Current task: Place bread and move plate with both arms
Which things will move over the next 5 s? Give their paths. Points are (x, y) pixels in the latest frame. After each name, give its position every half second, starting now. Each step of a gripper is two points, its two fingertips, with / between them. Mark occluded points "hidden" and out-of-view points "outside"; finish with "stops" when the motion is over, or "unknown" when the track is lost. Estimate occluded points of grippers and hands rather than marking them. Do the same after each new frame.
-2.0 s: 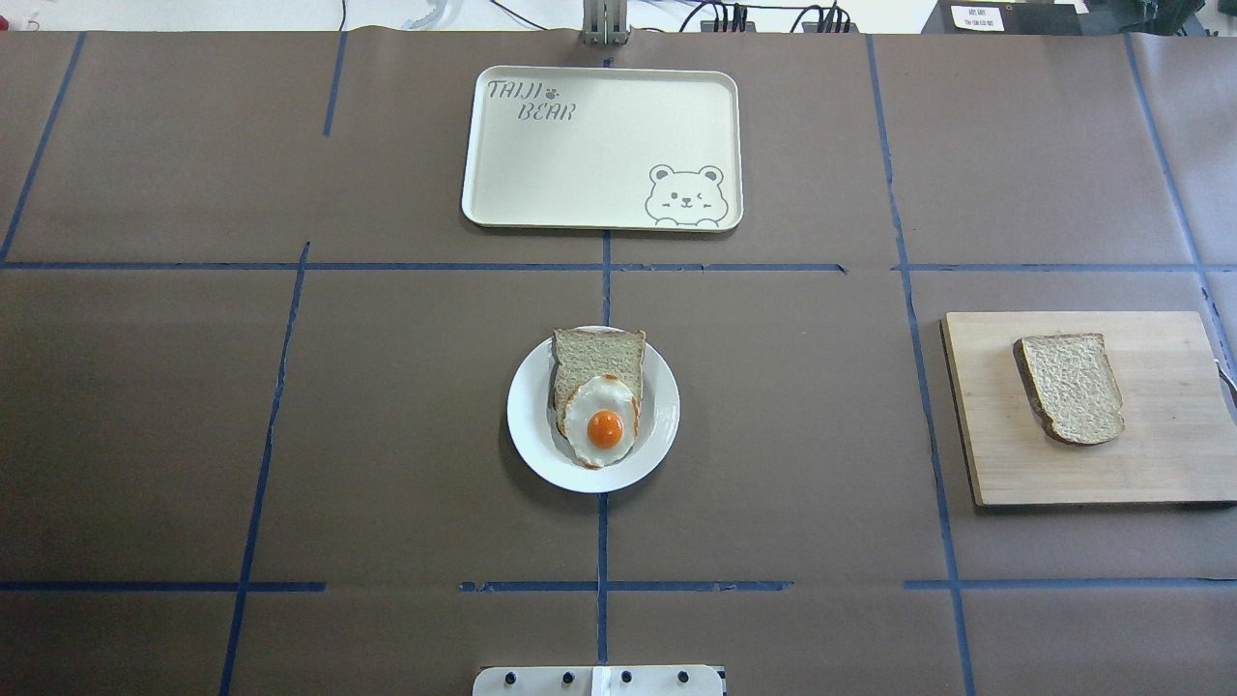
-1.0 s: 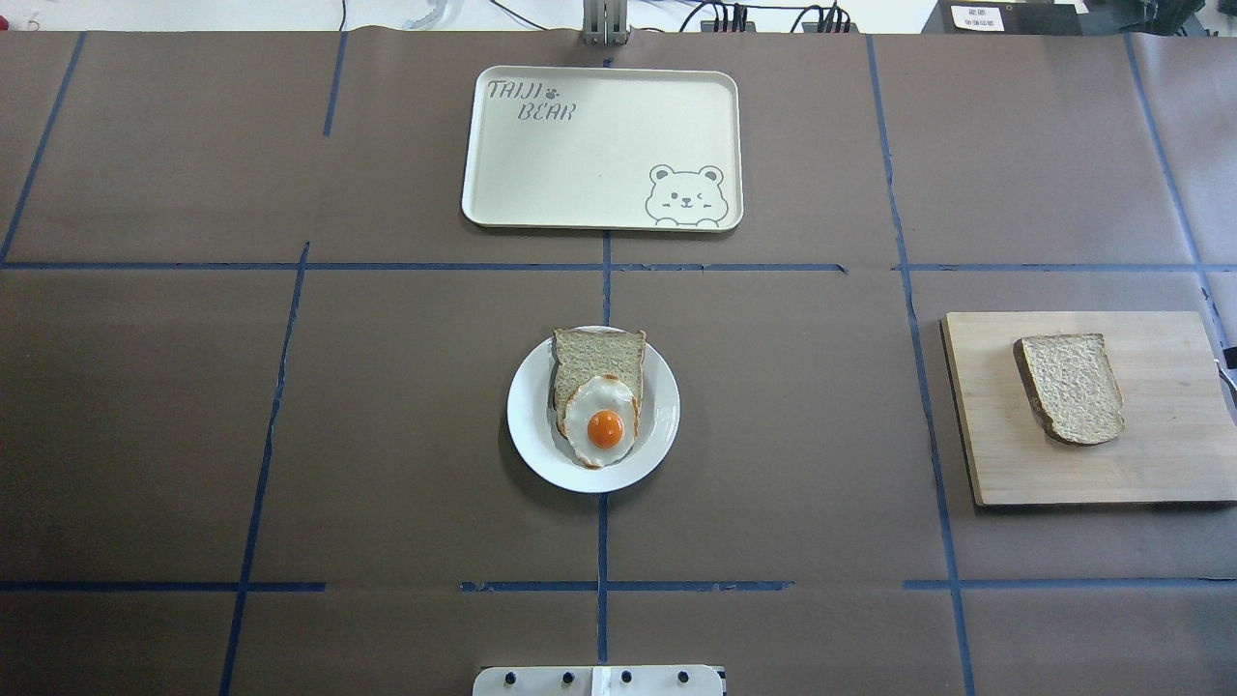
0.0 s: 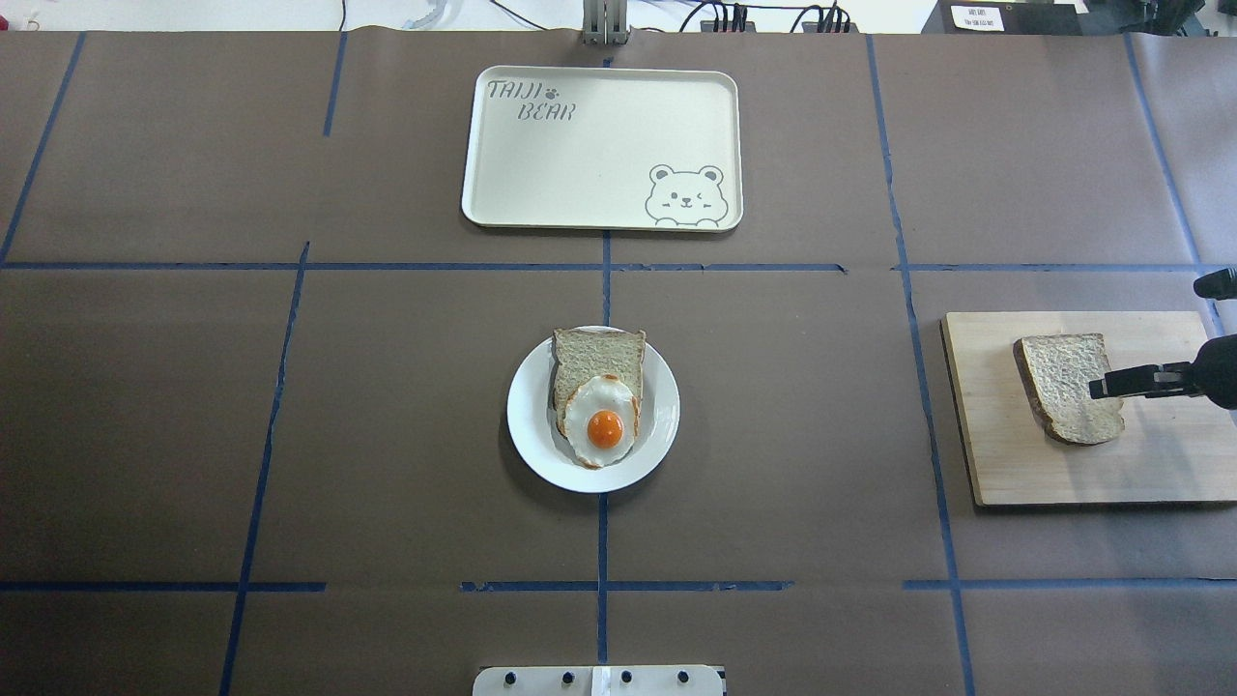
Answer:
loose bread slice: (1069, 389) (1068, 389) (1057, 392) (1043, 399) (987, 381) (863, 312) (695, 301) (596, 351) (588, 379) stops
robot's right gripper: (1090, 390)/(1142, 389) (1082, 399)/(1127, 398) (1087, 403)/(1107, 403) (1089, 407)/(1091, 407) (1045, 391)/(1046, 391) (915, 317)/(917, 318) (724, 307)/(725, 308) (627, 365)/(629, 365) (619, 398)/(621, 398) (621, 404)/(639, 408) (671, 363)/(735, 375)

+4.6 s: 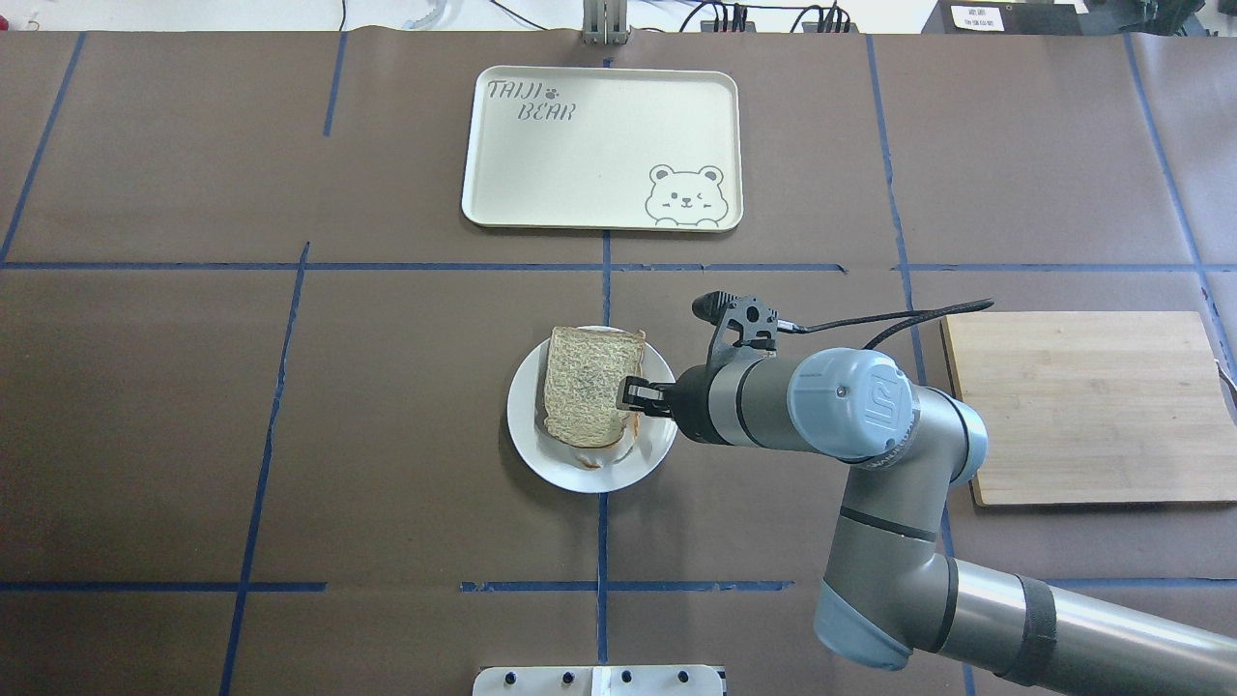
robot's left gripper: outside outside outside outside outside/(47, 291) (281, 339)/(329, 329) (449, 410)/(493, 388) (516, 424)/(546, 402) (528, 420)/(542, 409) (535, 430)/(546, 422) (547, 430)/(552, 427)
robot's right gripper: (623, 402)/(649, 409) (700, 341)/(770, 351) (922, 285)/(997, 269) outside outside stops

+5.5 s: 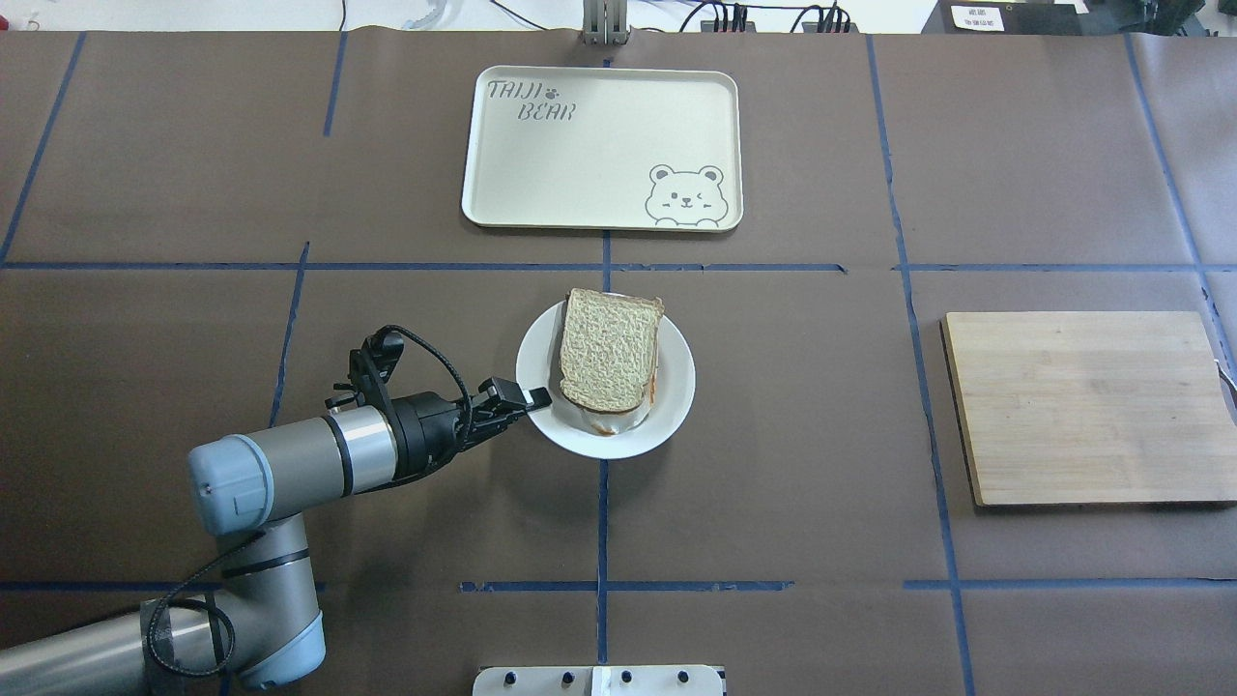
loose bread slice: (609, 350) (593, 235) (584, 130) (583, 105) stops
white round plate: (605, 377) (595, 261) (588, 154) (586, 128) stops
bread slice with fried egg: (613, 362) (601, 246) (590, 140) (588, 115) stops
robot's left gripper: (549, 395)/(550, 393) (545, 293)/(546, 290) (549, 179)/(550, 176) (557, 146)/(558, 143) (552, 164)/(568, 128) (483, 176)/(517, 127) (331, 167)/(385, 148) (107, 160)/(175, 179) outside outside outside

